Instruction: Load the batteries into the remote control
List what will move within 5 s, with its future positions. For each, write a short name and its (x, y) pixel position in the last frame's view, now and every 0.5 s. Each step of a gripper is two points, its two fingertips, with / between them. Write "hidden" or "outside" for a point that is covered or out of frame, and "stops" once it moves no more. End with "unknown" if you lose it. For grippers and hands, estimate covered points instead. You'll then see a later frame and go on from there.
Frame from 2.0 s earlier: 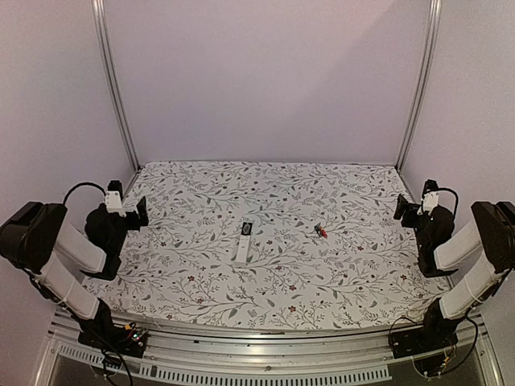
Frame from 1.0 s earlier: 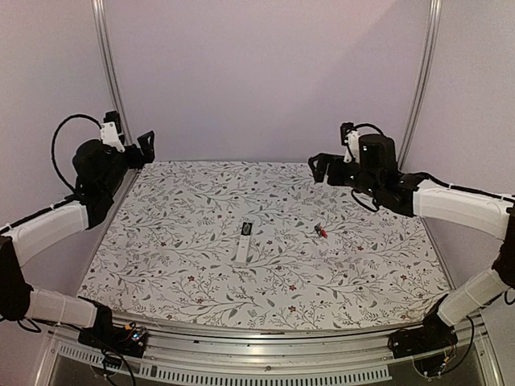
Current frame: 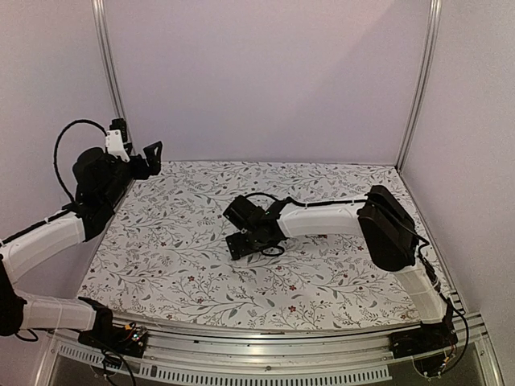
white remote control: (244, 242) (245, 242) (262, 198) (251, 222) (250, 230) (253, 232) (259, 213) (263, 212) (262, 220) (262, 229) (259, 222)
white battery cover: hidden hidden hidden hidden hidden hidden (261, 203) (262, 210) (261, 217) (261, 225) (258, 219)
robot's left gripper: (132, 146)/(161, 145) (146, 145)/(174, 152) (209, 185)/(222, 227) (224, 196)/(225, 230) (229, 209)/(228, 225) (231, 220)/(231, 228) (236, 215)/(238, 225) (243, 224)/(246, 231) (243, 226)/(245, 233) (245, 233)/(247, 238) (237, 217)/(248, 243)
robot's right gripper: (234, 250)/(260, 241) (249, 249)/(257, 246) (260, 203)/(266, 200) (249, 227)/(254, 223) (245, 235)/(250, 230) (242, 240)/(254, 226) (278, 221)/(286, 181) (292, 244)/(286, 194) (285, 229)/(276, 202) (277, 222)/(269, 209) (272, 217)/(269, 207)

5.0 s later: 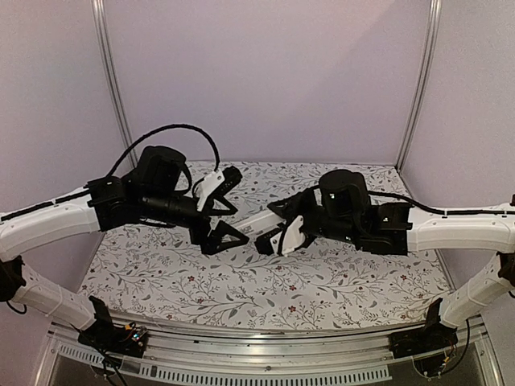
white remote control: (259, 222) (267, 208) (272, 194) (271, 189) (271, 193) (254, 193) (245, 161) (240, 160) (242, 162) (242, 153) (245, 163)
white battery cover: (258, 219) (268, 202) (275, 188) (274, 183) (274, 187) (257, 186) (248, 156) (244, 155) (246, 156) (245, 147) (248, 157)
robot's left gripper: (236, 212)/(247, 241) (199, 179)/(209, 232) (233, 174)/(244, 221) (256, 174)/(265, 213) (264, 181)/(267, 194) (248, 181)/(251, 196) (237, 146)/(244, 155) (230, 145)/(235, 150) (231, 145)/(233, 149) (227, 136)/(227, 138) (224, 144)/(226, 146)
robot's right gripper: (272, 217)/(269, 207) (279, 215)/(278, 201) (274, 210)/(273, 195) (272, 210)/(270, 195) (271, 214)/(269, 199) (289, 215)/(287, 168) (276, 222)/(287, 168) (250, 213)/(262, 159) (247, 198)/(256, 161) (256, 172)/(262, 156) (266, 192)/(273, 172)

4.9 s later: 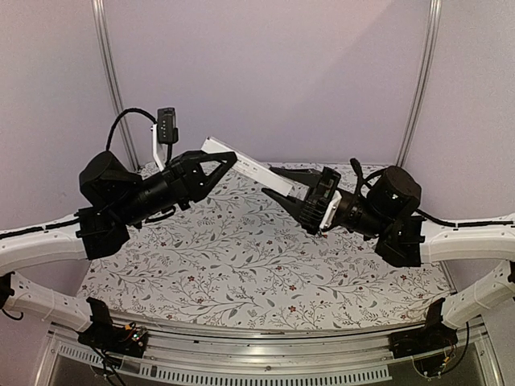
white remote control: (248, 167) (223, 137) (226, 140) (229, 142) (229, 143) (229, 150) (226, 167) (223, 167) (226, 175) (237, 192) (250, 211)
white battery cover: (251, 161) (226, 131) (229, 133) (233, 136) (234, 134) (244, 135) (272, 187) (282, 249) (279, 262) stops
robot's left gripper: (231, 150)/(232, 152) (206, 125)/(207, 126) (211, 128)/(212, 130) (213, 130)/(215, 132) (214, 131)/(215, 132) (215, 139)/(219, 141) (213, 153)/(218, 156) (209, 155)/(213, 159) (213, 161)/(216, 167) (230, 183)/(231, 194) (244, 200)/(243, 214)
robot's right gripper: (263, 189)/(270, 170) (274, 191)/(284, 165) (280, 160)/(288, 142) (274, 158)/(278, 148) (274, 155)/(274, 155) (283, 147)/(283, 147) (306, 189)/(306, 189) (309, 261)/(309, 261) (296, 261)/(311, 257) (308, 211)/(312, 165) (268, 231)/(265, 198)

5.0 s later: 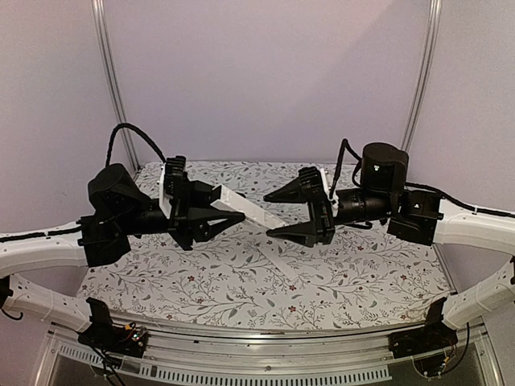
white remote control: (250, 211) (252, 208) (241, 194) (252, 178) (250, 288) (251, 306) stops
robot's left gripper: (244, 200)/(243, 214) (244, 196)/(244, 210) (236, 170)/(242, 207) (205, 145)/(230, 167) (159, 152)/(190, 157) (156, 156)/(188, 161) (155, 157)/(186, 162) (164, 164)/(195, 172) (174, 169)/(205, 180) stops
robot's right gripper: (267, 233)/(264, 200) (262, 225)/(261, 210) (255, 213)/(257, 201) (261, 201)/(267, 192) (263, 299)/(265, 290) (262, 310)/(262, 301) (258, 308)/(260, 281) (318, 191)/(328, 189) (322, 221)/(328, 220) (323, 225)/(329, 224) (322, 230)/(327, 229)

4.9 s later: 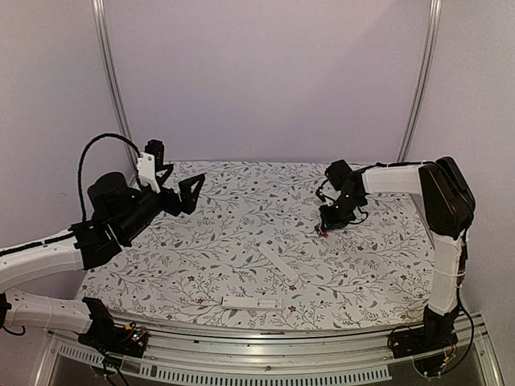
red battery: (324, 232) (328, 230) (328, 217) (272, 265) (263, 290) (269, 297) (269, 297) (267, 301) stops
robot's left gripper: (173, 167)/(203, 177) (172, 166)/(202, 176) (190, 182)/(216, 199) (217, 237)/(231, 271) (224, 270)/(227, 307) (225, 280)/(224, 313) (226, 280)/(225, 312) (226, 278)/(225, 310) (226, 277)/(225, 310) (226, 259)/(230, 297) (223, 249)/(230, 286)
robot's right gripper: (322, 229)/(327, 228) (327, 230)/(328, 229) (325, 216)/(326, 215) (270, 265)/(270, 263) (261, 290)/(261, 289) (266, 300)/(266, 298) (267, 298)/(267, 297) (266, 304)/(267, 298) (262, 303)/(264, 292) (299, 213)/(316, 205) (312, 234)/(327, 230)

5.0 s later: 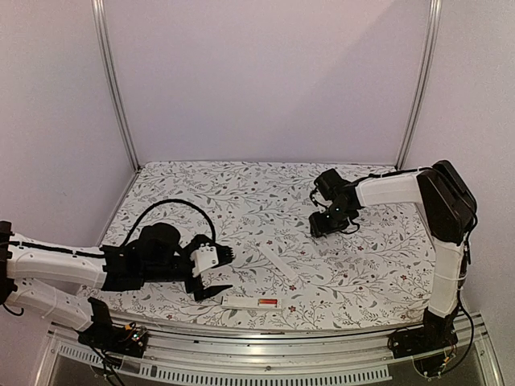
black battery: (318, 230) (319, 231) (304, 191) (284, 180) (272, 264) (260, 303) (262, 303) (265, 304) stops
robot's left gripper: (223, 249)/(231, 286) (222, 248)/(230, 285) (214, 216)/(232, 249) (224, 178)/(242, 202) (225, 244)/(229, 283) (228, 277)/(225, 312) (230, 282)/(227, 310) stops
robot's right gripper: (312, 233)/(327, 229) (318, 231)/(319, 231) (303, 194)/(304, 194) (285, 183)/(285, 182) (273, 269)/(273, 268) (261, 305)/(261, 304) (262, 304)/(262, 303) (264, 305)/(264, 304) (267, 307)/(267, 302) (266, 306)/(266, 297) (257, 298)/(258, 292)

